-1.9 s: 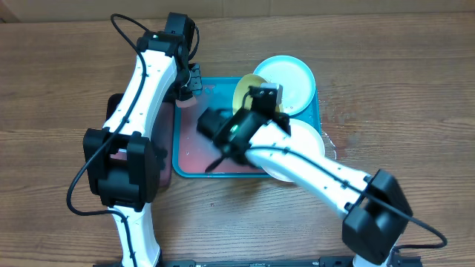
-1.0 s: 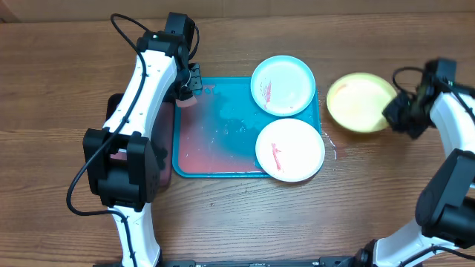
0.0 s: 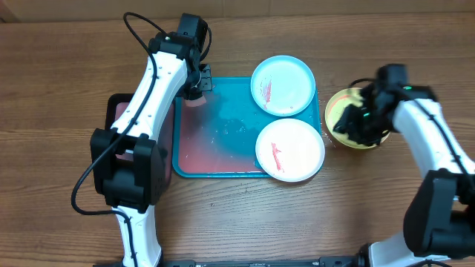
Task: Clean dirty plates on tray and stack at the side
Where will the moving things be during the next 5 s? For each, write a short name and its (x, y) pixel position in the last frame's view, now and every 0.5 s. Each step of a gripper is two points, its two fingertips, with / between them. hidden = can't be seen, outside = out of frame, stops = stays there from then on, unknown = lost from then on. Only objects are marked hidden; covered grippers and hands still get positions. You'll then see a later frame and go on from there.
white plate: (290, 150) (290, 150) (275, 141) (251, 132) (230, 135) (210, 141) (212, 136) (213, 130) (214, 133) (214, 131) (215, 124)
pink and green sponge: (195, 98) (195, 98) (195, 98) (194, 99) (194, 103) (194, 108) (193, 110) (206, 118) (200, 133) (215, 140) (194, 133)
robot's left gripper: (194, 90)/(194, 90) (194, 89)/(194, 89) (194, 90)/(194, 90) (192, 93)/(193, 93) (192, 91)/(192, 91) (193, 100)/(193, 100) (192, 104)/(192, 104) (204, 112)/(204, 112) (203, 130)/(203, 131) (215, 141)/(215, 142) (188, 126)/(188, 126)
robot's right gripper: (333, 133)/(347, 139) (320, 148)/(326, 149) (325, 158)/(325, 158) (289, 136)/(289, 136) (250, 146)/(251, 146) (244, 135)/(251, 137) (245, 137)/(245, 137) stops

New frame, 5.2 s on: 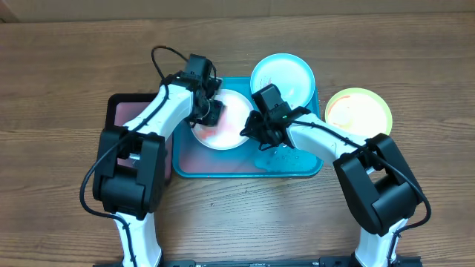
white plate: (222, 119) (220, 122) (215, 128) (215, 128) (214, 130) (213, 134) (216, 127) (216, 127) (215, 129) (215, 131) (220, 141)
pink and green sponge: (208, 126) (229, 121) (212, 130) (216, 126) (216, 126) (211, 135) (224, 136) (211, 133) (200, 134) (210, 113) (205, 113)
robot's left gripper: (208, 119)/(208, 119) (224, 120)/(224, 120) (210, 125)/(210, 125) (230, 131)/(230, 131) (209, 121)/(209, 120) (205, 137)/(205, 137) (224, 142)/(224, 142) (189, 112)/(189, 112) (201, 129)/(201, 129) (207, 111)/(207, 111) (204, 109)/(204, 109)
robot's right gripper: (252, 132)/(252, 132) (252, 131)/(252, 132) (249, 134)/(249, 134) (249, 135)/(249, 135) (248, 135)/(248, 135) (246, 138)/(246, 138) (247, 136)/(247, 136) (249, 134)/(249, 134) (249, 135)/(249, 135) (248, 138)/(248, 138) (253, 146)/(253, 146)

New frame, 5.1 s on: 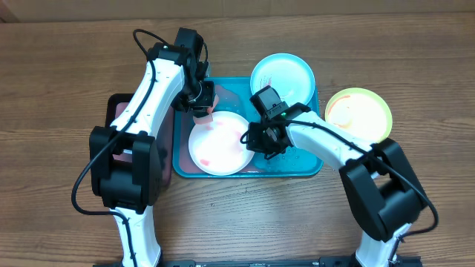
white plate: (221, 143) (250, 139) (272, 111) (271, 106) (271, 101) (272, 100) (270, 104) (275, 102) (306, 97) (361, 104) (362, 116)
robot's right gripper: (255, 147)/(255, 147) (287, 141)/(287, 141) (311, 124)/(311, 124) (307, 120)/(307, 120) (306, 116)/(306, 116) (306, 116)/(306, 116) (308, 120)/(308, 120) (313, 117)/(313, 117) (325, 120)/(325, 120) (403, 127)/(403, 127) (386, 129)/(397, 141)

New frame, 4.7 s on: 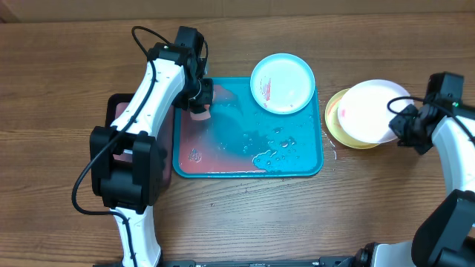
white plate: (375, 111) (358, 117) stops
light blue plate: (283, 84) (283, 84) (283, 84) (283, 84) (251, 121) (232, 143) (231, 140) (231, 132) (237, 123) stops
pink and green sponge: (200, 111) (202, 111) (202, 110) (203, 110) (203, 110) (203, 110) (203, 110) (205, 111) (213, 119) (216, 123) (216, 127)
robot's left gripper: (201, 105)/(201, 105) (202, 105)/(202, 105) (202, 104)/(202, 104) (202, 103)/(203, 103) (203, 103)/(203, 103) (203, 103)/(203, 103) (203, 103)/(203, 103) (203, 103)/(203, 103) (217, 107)/(217, 107) (217, 120)/(217, 120) (241, 116)/(242, 116)
robot's right gripper: (399, 135)/(399, 135) (375, 122)/(386, 134) (313, 98)/(322, 104) (296, 108)/(303, 111) (281, 124)/(281, 125) (260, 132)/(272, 133) (257, 128)/(265, 127) (265, 132)/(265, 132) (271, 133)/(271, 133) stops

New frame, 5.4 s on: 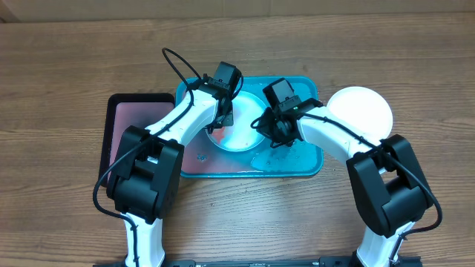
light blue plate: (238, 121) (245, 116) (252, 111) (249, 119) (245, 121) (242, 124) (259, 115) (281, 104) (286, 90) (287, 87) (338, 90)
pink and green sponge: (217, 130) (226, 121) (236, 113) (229, 127) (225, 130) (222, 132) (216, 123) (210, 111) stops
robot's left gripper: (209, 121)/(210, 121) (245, 136)/(245, 136) (233, 104)/(234, 104) (229, 122)/(229, 122) (244, 114)/(244, 114) (216, 125)/(216, 125) (209, 93)/(209, 93) (208, 104)/(209, 104) stops
robot's right gripper: (270, 131)/(270, 131) (278, 127)/(278, 127) (281, 129)/(281, 129) (280, 131)/(280, 131) (278, 132)/(278, 132) (274, 133)/(274, 133) (287, 133)/(287, 133) (318, 112)/(318, 112) (316, 99)/(316, 99) (314, 101)/(314, 101) (369, 109)/(369, 109)

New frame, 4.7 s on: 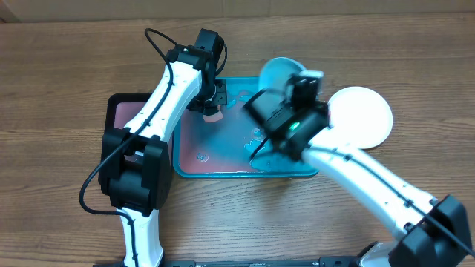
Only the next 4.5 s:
light blue plate: (286, 89) (348, 99) (360, 113) stops
pink and green sponge: (213, 113) (212, 114) (199, 107) (159, 105) (143, 128) (146, 137) (146, 136) stops
robot's left gripper: (211, 106)/(211, 106) (211, 106)/(211, 106) (203, 98)/(203, 98) (151, 90)/(152, 90) (137, 125)/(138, 125) (126, 138)/(158, 133) (110, 105)/(152, 97) stops
robot's right gripper: (324, 105)/(324, 105) (400, 118)/(400, 118) (375, 130)/(389, 142) (358, 93)/(382, 110) (313, 89)/(346, 102) (313, 92)/(346, 105) (320, 92)/(345, 100) (360, 68)/(406, 81) (399, 84)/(455, 97) (359, 79)/(405, 80)

